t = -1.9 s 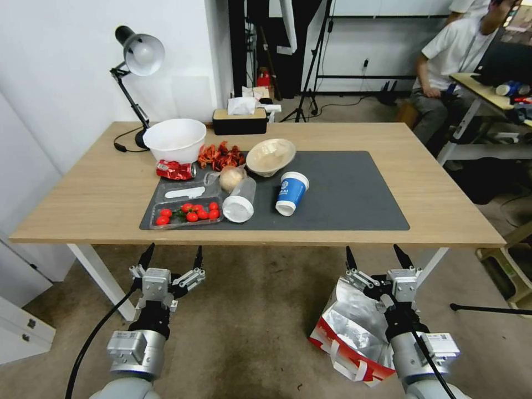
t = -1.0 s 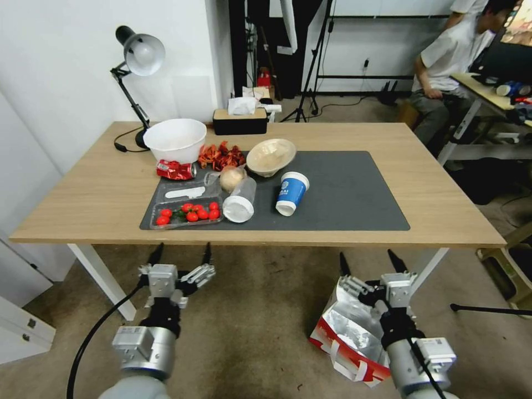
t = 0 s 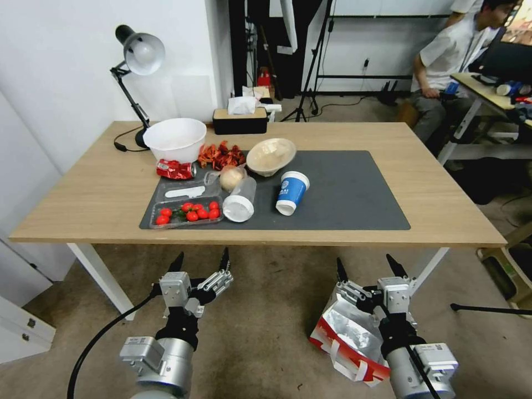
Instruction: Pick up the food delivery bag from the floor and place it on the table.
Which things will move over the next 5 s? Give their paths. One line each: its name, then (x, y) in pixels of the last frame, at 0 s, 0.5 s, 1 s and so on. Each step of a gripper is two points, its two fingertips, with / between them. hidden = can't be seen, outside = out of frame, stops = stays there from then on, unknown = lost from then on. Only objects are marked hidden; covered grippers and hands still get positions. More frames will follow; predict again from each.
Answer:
red and white food delivery bag: (359, 332) (361, 330) (363, 328) (364, 326) (367, 325) (369, 322) (371, 320) (373, 317) (375, 314) (377, 312) (379, 310)
robot's right gripper: (388, 255)/(340, 259) (389, 256)/(341, 259) (389, 256)/(341, 259) (386, 258)/(339, 262) (385, 259)/(338, 263) (385, 260)/(337, 263) (383, 261)/(336, 264) stops

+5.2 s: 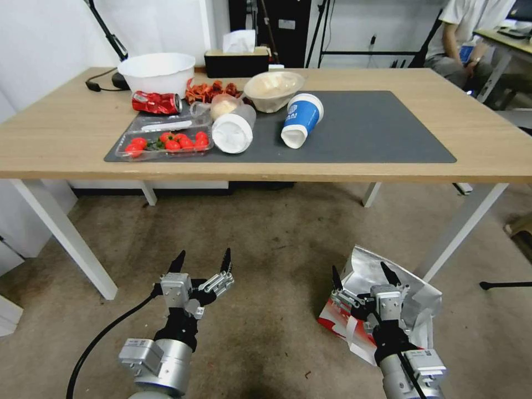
red and white food delivery bag: (380, 309) (383, 307) (385, 304) (388, 302) (390, 299) (392, 297) (394, 294) stops
robot's left gripper: (187, 251)/(230, 249) (186, 250)/(228, 250) (187, 251)/(229, 252) (186, 252)/(228, 253) (178, 251)/(220, 250) stops
robot's right gripper: (381, 263)/(334, 267) (382, 263)/(335, 267) (386, 262)/(339, 265) (386, 262)/(339, 266) (382, 264)/(336, 268) (379, 264)/(333, 269) (379, 264)/(333, 269) (379, 263)/(333, 269) (379, 263)/(333, 270) (385, 259)/(342, 267) (422, 240)/(387, 255)

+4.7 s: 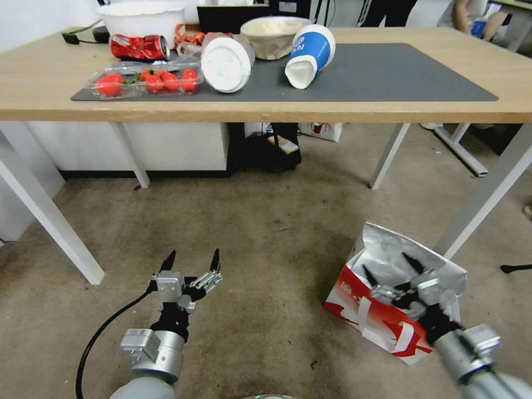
red and white food delivery bag: (396, 291) (396, 291) (396, 291) (396, 291) (396, 291) (396, 293) (396, 293) (395, 295) (391, 301) (376, 315) (351, 315)
robot's right gripper: (402, 254)/(363, 266) (432, 235)/(400, 252) (446, 239)/(420, 260) (448, 252)/(426, 273) (443, 255)/(422, 276) (447, 257)/(427, 279) (440, 264)/(425, 278) (435, 269)/(432, 271) (428, 269)/(428, 269) (400, 263)/(400, 263) (367, 250)/(367, 250)

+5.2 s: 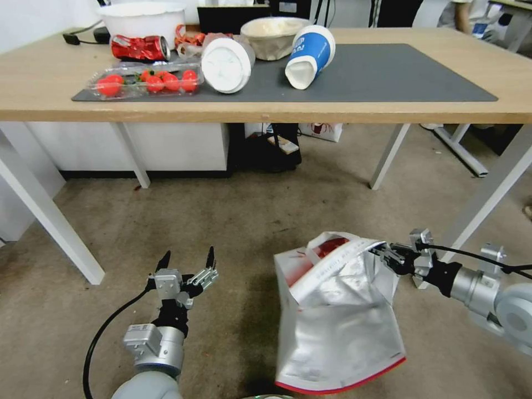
red and white food delivery bag: (339, 313) (316, 317) (321, 317) (326, 318) (328, 319) (325, 322) stops
robot's left gripper: (172, 251)/(213, 247) (170, 251)/(211, 246) (170, 249)/(212, 245) (170, 246)/(212, 242) (168, 245)/(211, 241) (166, 243)/(209, 238) (167, 243)/(210, 237) (166, 242)/(208, 236) stops
robot's right gripper: (361, 242)/(361, 242) (346, 236)/(346, 236) (353, 229)/(353, 229) (351, 233)/(351, 234) (346, 242)/(346, 242) (341, 249)/(341, 249) (336, 255)/(336, 255) stops

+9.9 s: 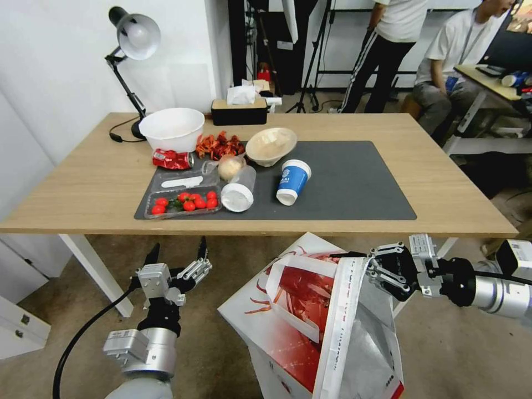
red and white food delivery bag: (318, 328) (320, 327) (321, 326) (322, 321) (323, 302) (330, 250) (365, 186) (381, 166) (394, 150) (395, 152) (398, 153)
robot's right gripper: (333, 260)/(333, 260) (333, 259)/(333, 259) (333, 259)/(333, 259) (333, 256)/(333, 256) (341, 228)/(341, 228) (378, 137)/(378, 137) (430, 92)/(430, 92) (469, 86)/(469, 86) (465, 125)/(465, 125) (465, 141)/(465, 141) (475, 144)/(474, 144)

